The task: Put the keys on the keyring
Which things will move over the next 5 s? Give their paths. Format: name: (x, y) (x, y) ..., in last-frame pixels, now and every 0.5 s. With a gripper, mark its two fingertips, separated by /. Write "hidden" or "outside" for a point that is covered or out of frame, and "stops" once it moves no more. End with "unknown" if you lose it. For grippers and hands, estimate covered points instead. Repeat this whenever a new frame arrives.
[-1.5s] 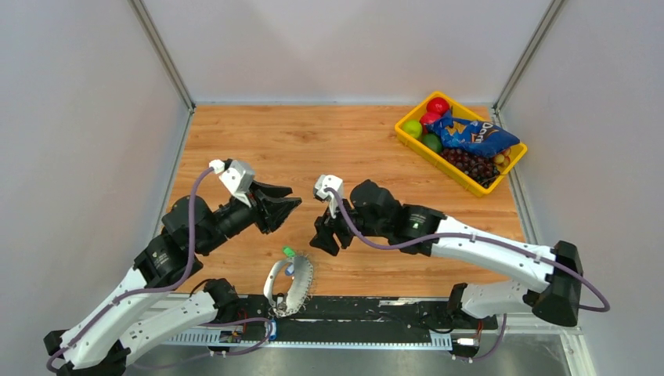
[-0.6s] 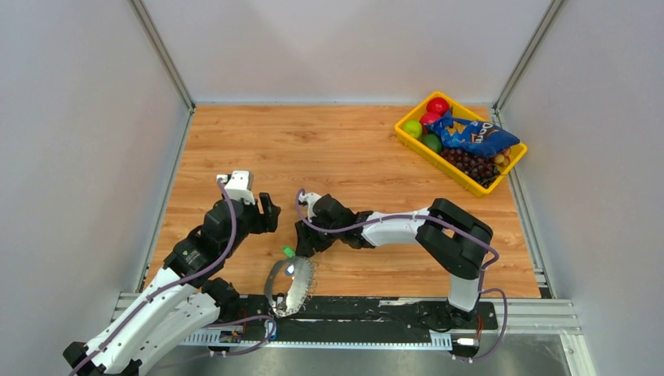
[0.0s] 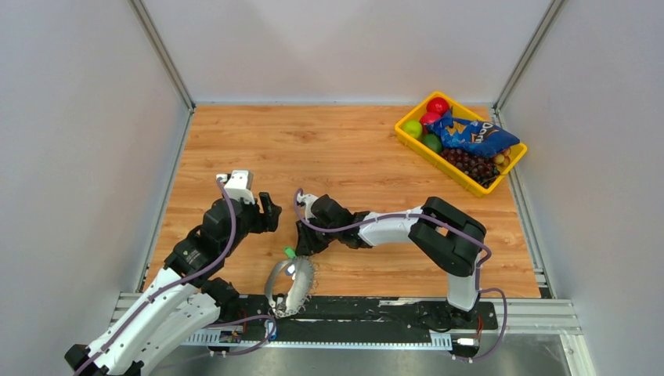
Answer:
large metal keyring with tagged keys: (290, 285) (298, 266) (306, 248) (315, 233) (319, 239) (322, 237) (320, 242) (321, 250) (326, 247) stops
robot's left gripper: (258, 206)/(279, 207) (258, 206)/(279, 207) (259, 201)/(280, 203) (261, 188)/(280, 196) (279, 189)/(291, 208) (299, 195)/(302, 220) (314, 208)/(310, 234) (318, 211)/(310, 237) (317, 217)/(311, 236) (314, 225)/(313, 229) (315, 225)/(315, 227)
robot's right gripper: (296, 252)/(301, 250) (300, 253)/(300, 253) (303, 232)/(303, 232) (316, 213)/(316, 213) (322, 217)/(322, 217) (323, 221)/(323, 221) (318, 216)/(318, 216) (316, 217)/(316, 217) (315, 217)/(315, 217) (315, 211)/(315, 211) (321, 204)/(321, 204)

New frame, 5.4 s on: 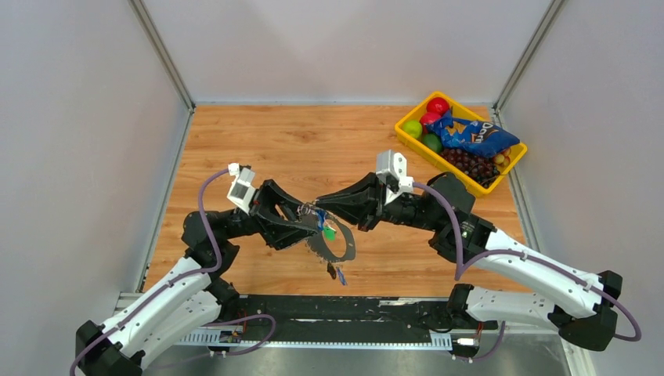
large metal keyring with tagged keys: (329, 236) (329, 230) (336, 227) (335, 227) (334, 226) (328, 214) (323, 210) (329, 209) (335, 209) (336, 214) (338, 216)
robot's left gripper: (321, 213)/(317, 230) (320, 203)/(322, 218) (321, 210)/(321, 213) (320, 211)/(320, 214) (319, 204)/(320, 212) (299, 185)/(309, 200) (279, 180)/(296, 190) (269, 181)/(288, 191) stops
robot's right gripper: (317, 200)/(317, 200) (320, 192)/(320, 192) (324, 186)/(324, 186) (325, 186)/(325, 186) (325, 187)/(325, 187) (327, 186)/(327, 186) (322, 181)/(322, 181) (321, 168)/(321, 168) (347, 197)/(347, 197) (367, 226)/(367, 226) (361, 232)/(373, 231)

